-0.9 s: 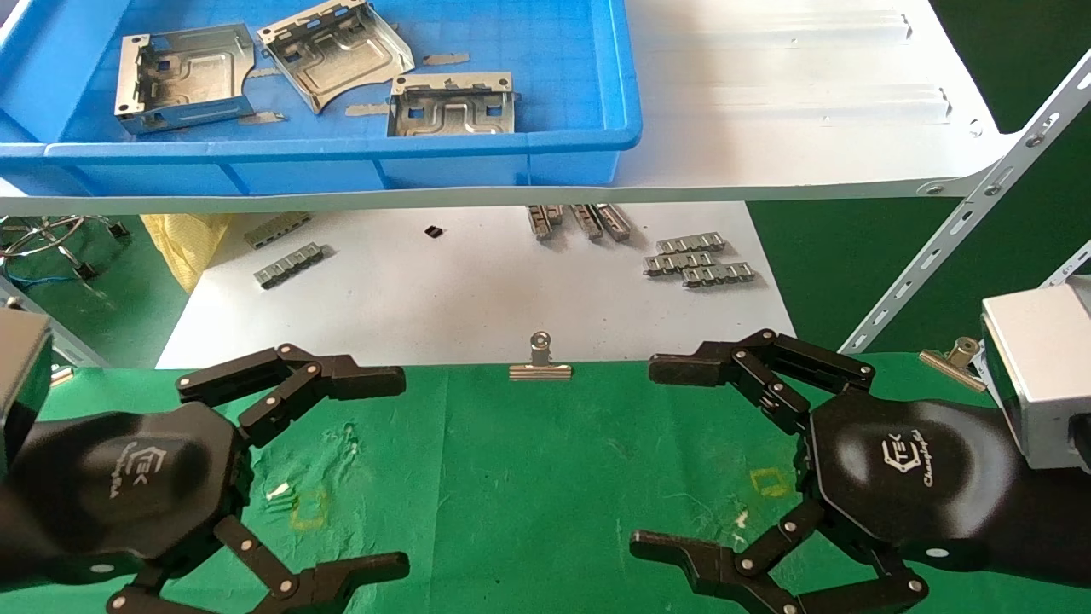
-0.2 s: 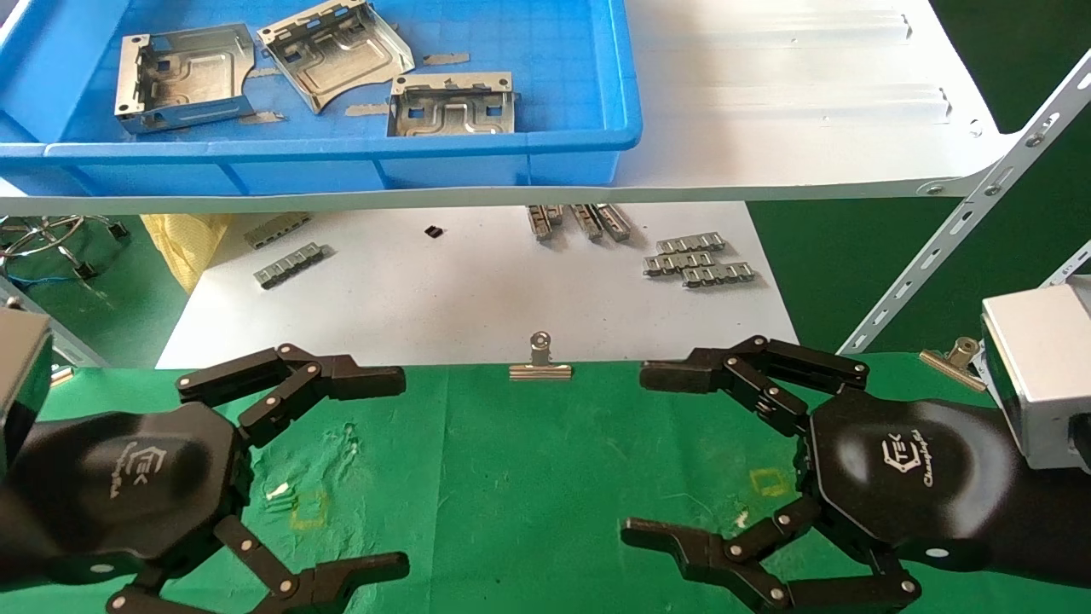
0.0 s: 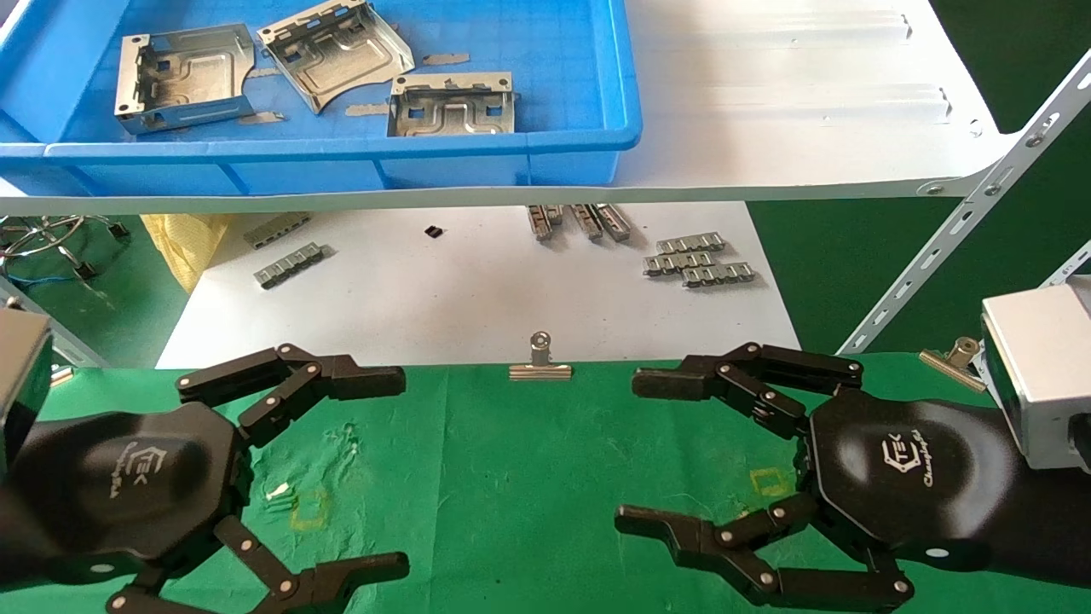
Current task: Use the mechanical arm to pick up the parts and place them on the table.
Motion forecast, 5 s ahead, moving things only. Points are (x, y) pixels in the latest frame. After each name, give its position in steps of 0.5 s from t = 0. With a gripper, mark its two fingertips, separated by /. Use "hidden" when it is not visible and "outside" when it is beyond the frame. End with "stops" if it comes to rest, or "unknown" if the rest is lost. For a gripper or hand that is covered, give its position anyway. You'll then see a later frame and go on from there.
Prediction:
silver metal bracket: (336, 51) (336, 51) (336, 51) (336, 51) (336, 51) (336, 51) (338, 50) (345, 49) (375, 77) (421, 125) (353, 231)
robot's left gripper: (401, 546)/(400, 396) (401, 546)/(400, 396) (401, 545)/(400, 393) (422, 300)/(399, 176) (367, 28)/outside (349, 42)/outside (334, 34)/outside (325, 24)/(296, 1) (343, 6)/outside (388, 55)/(383, 43) (349, 112)/(346, 99)
robot's right gripper: (687, 505)/(690, 394) (673, 473)/(676, 416) (670, 450)/(671, 436) (670, 446)/(670, 439) (670, 446)/(670, 439) (670, 446)/(670, 439) (670, 446)/(670, 439) (670, 446)/(670, 439) (670, 446)/(670, 439) (670, 452)/(671, 433) (676, 480)/(679, 411)

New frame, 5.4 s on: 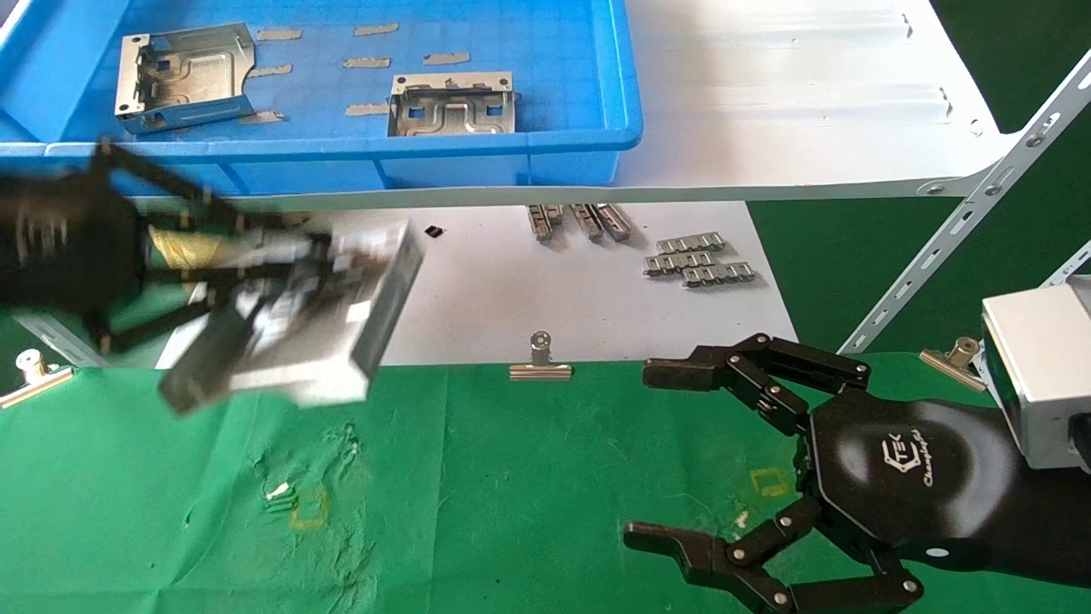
silver metal bracket: (298, 316) (288, 452) (292, 505) (302, 496) stops
robot's left gripper: (329, 264)/(328, 252) (314, 406)/(316, 397) (310, 452)/(311, 444) (304, 451)/(306, 440) (311, 470)/(314, 434) (307, 499)/(309, 426) (328, 503)/(328, 410) (367, 502)/(363, 399) (392, 508)/(387, 391) (402, 529)/(398, 392) (400, 553)/(400, 398)

